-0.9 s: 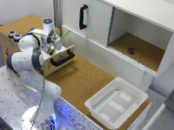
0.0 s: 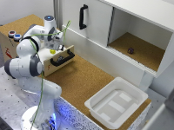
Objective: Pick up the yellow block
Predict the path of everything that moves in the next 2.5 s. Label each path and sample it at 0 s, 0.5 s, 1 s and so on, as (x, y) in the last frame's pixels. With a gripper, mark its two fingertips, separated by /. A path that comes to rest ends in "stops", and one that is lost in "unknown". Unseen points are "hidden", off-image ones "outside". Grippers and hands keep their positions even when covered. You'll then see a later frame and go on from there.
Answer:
gripper: (58, 46)/(49, 44) (58, 42)/(48, 44) (54, 41)/(48, 46) (55, 44)/(50, 49) (57, 45)/(51, 50) (57, 46)/(53, 49)

